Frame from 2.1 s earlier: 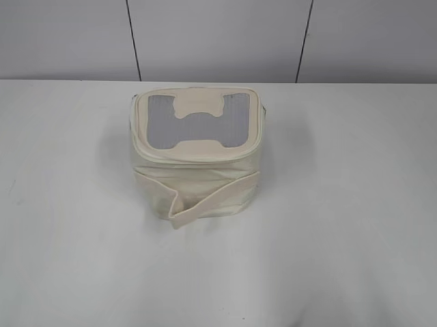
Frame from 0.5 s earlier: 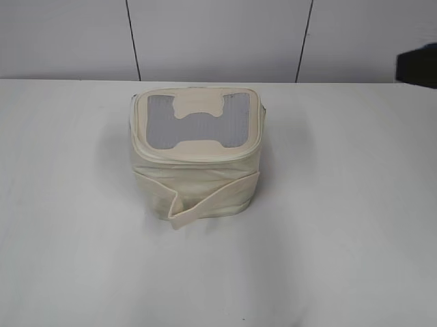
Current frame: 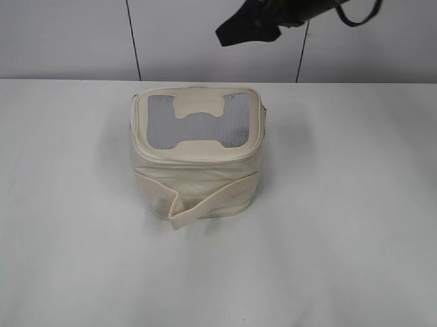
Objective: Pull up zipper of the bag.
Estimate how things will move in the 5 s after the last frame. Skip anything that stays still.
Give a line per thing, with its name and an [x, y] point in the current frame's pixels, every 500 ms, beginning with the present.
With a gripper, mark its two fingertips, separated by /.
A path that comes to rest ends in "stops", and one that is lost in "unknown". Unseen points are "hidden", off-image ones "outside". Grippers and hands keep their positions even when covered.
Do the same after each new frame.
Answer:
robot's left gripper: outside outside outside outside outside outside [68, 111]/[84, 113] [110, 120]/[122, 131] [119, 115]/[131, 129] [128, 108]/[140, 122] [135, 108]/[146, 121]
robot's right gripper: [223, 37]/[236, 28] [180, 75]/[187, 67] [151, 93]/[159, 85] [152, 93]/[160, 85] [160, 102]/[162, 100] stops

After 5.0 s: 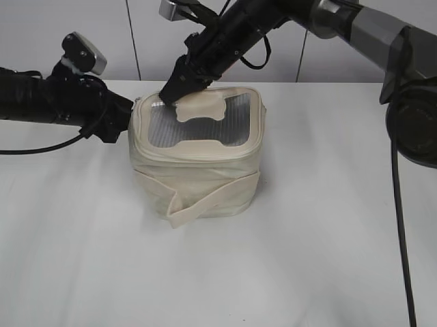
cream fabric bag: [197, 154] [196, 154] [191, 154] [183, 156] [184, 153] [183, 155] [182, 157] [181, 158] [184, 158] stops
metal ring zipper pull: [135, 104] [134, 105] [117, 119] [114, 117] [125, 111] [116, 117] [107, 124] [106, 135] [136, 168] [170, 186] [189, 186]
metal ring zipper pull: [264, 119] [264, 119] [258, 116] [254, 121] [254, 128] [253, 126] [251, 123] [250, 121] [253, 122] [256, 123] [256, 124]
robot's left gripper: [135, 108]/[146, 121] [147, 116]/[147, 116] [116, 119]/[117, 119] [110, 119]/[110, 119] [132, 115]/[132, 115] [107, 106]/[107, 106] [97, 115]/[97, 115] [95, 145]/[95, 145] [118, 189]/[118, 189] [183, 206]/[184, 207] [201, 206]/[209, 214]
robot's right gripper: [162, 102]/[163, 100] [163, 102]/[165, 101] [159, 102]/[161, 101] [154, 102]/[156, 102] [159, 98]/[161, 97] [164, 98]/[165, 97] [159, 100]/[161, 100] [157, 101]/[158, 100] [161, 99]/[163, 99] [162, 99]/[163, 99] [165, 96]/[171, 96]

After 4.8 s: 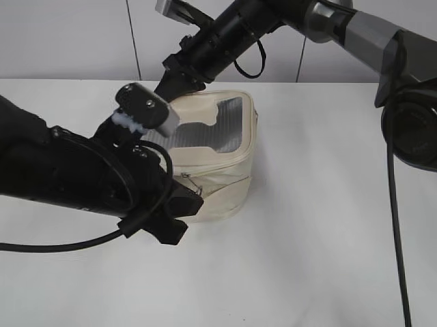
metal ring zipper pull: [194, 186] [183, 185] [182, 186] [178, 185] [181, 185] [182, 185] [184, 184] [182, 184] [182, 183] [177, 182] [172, 180]
metal ring zipper pull: [257, 123] [255, 126] [255, 126] [255, 126] [255, 128] [255, 130] [255, 132] [255, 133] [257, 141] [228, 156] [193, 171]
robot's left gripper: [203, 210]/[203, 210] [162, 174]/[181, 189] [131, 69]/[149, 75] [204, 60]/[215, 69] [221, 83]/[228, 93] [224, 97]/[228, 102] [225, 99]/[226, 100] stops
robot's right gripper: [162, 99]/[164, 98] [197, 69]/[211, 72] [267, 52]/[276, 58] [289, 111]/[298, 114] [285, 116]/[297, 118] [277, 122]/[289, 122] [256, 146]/[272, 141] [252, 138]/[266, 134] [260, 143]/[260, 143] [270, 157]/[271, 157] [211, 199]/[211, 199]

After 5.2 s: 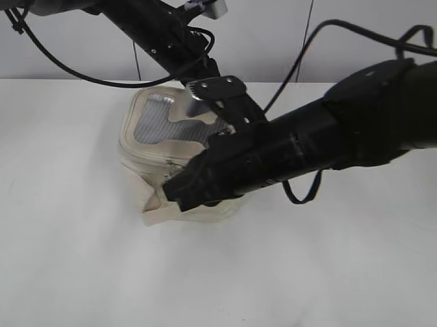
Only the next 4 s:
robot's left gripper: [228, 103]/[229, 104] [227, 97]/[231, 100] [195, 48]/[205, 50] [22, 33]/[38, 36] outside stops
robot's right gripper: [169, 193]/[170, 193] [164, 209]/[172, 204] [260, 224]/[289, 212] [429, 278]/outside outside stops

